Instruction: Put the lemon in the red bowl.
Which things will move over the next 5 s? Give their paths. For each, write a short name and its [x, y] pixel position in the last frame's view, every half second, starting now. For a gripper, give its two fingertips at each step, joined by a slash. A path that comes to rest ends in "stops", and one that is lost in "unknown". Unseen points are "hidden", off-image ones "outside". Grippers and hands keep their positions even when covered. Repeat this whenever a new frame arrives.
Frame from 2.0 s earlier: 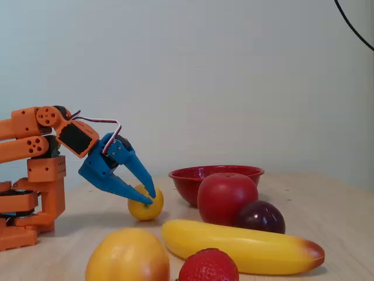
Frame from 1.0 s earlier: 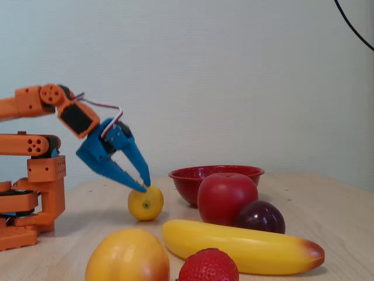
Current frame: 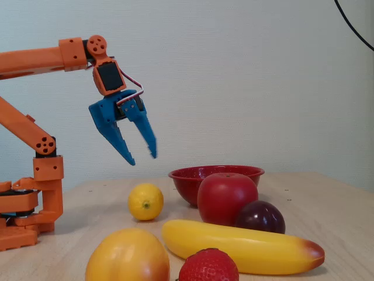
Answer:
yellow lemon: [146, 202] [146, 202] [146, 202] [146, 202] [146, 202] [146, 202] [146, 202] [144, 202] [142, 202] [139, 201] [136, 202]
blue gripper: [134, 164]/[155, 157] [126, 175]/[181, 152] [124, 178]/[188, 157] [116, 187]/[184, 175] [113, 195]/[184, 187] [112, 200]/[184, 196] [111, 205]/[184, 204] [110, 209]/[181, 211] [111, 209]/[172, 215] [111, 209]/[164, 219] [112, 209]/[157, 221]

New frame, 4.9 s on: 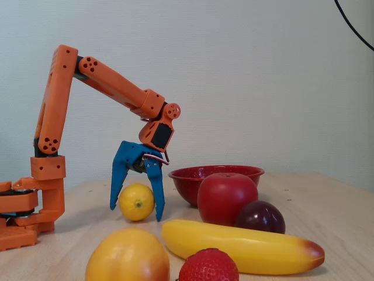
yellow lemon: [137, 202] [132, 203] [131, 203] [138, 188] [168, 148] [207, 113] [214, 134] [213, 170] [224, 183] [227, 183] [230, 183]
blue gripper: [112, 210]/[158, 221] [110, 208]/[152, 221] [109, 208]/[150, 221] [117, 193]/[157, 205] [150, 160]/[190, 157] [198, 130]/[227, 109] [207, 150]/[236, 128] [205, 182]/[240, 165] [210, 170]/[239, 153] [203, 115]/[207, 111] [164, 132]/[168, 128]

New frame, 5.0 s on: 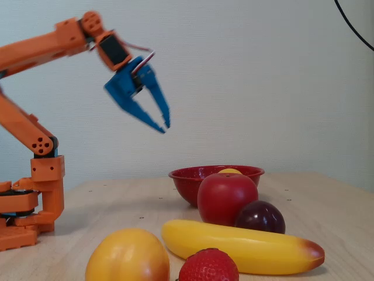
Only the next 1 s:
yellow lemon: [230, 183] [226, 183] [221, 183]
blue gripper: [164, 132]/[168, 128] [148, 198]/[152, 192] [150, 202]/[154, 197]

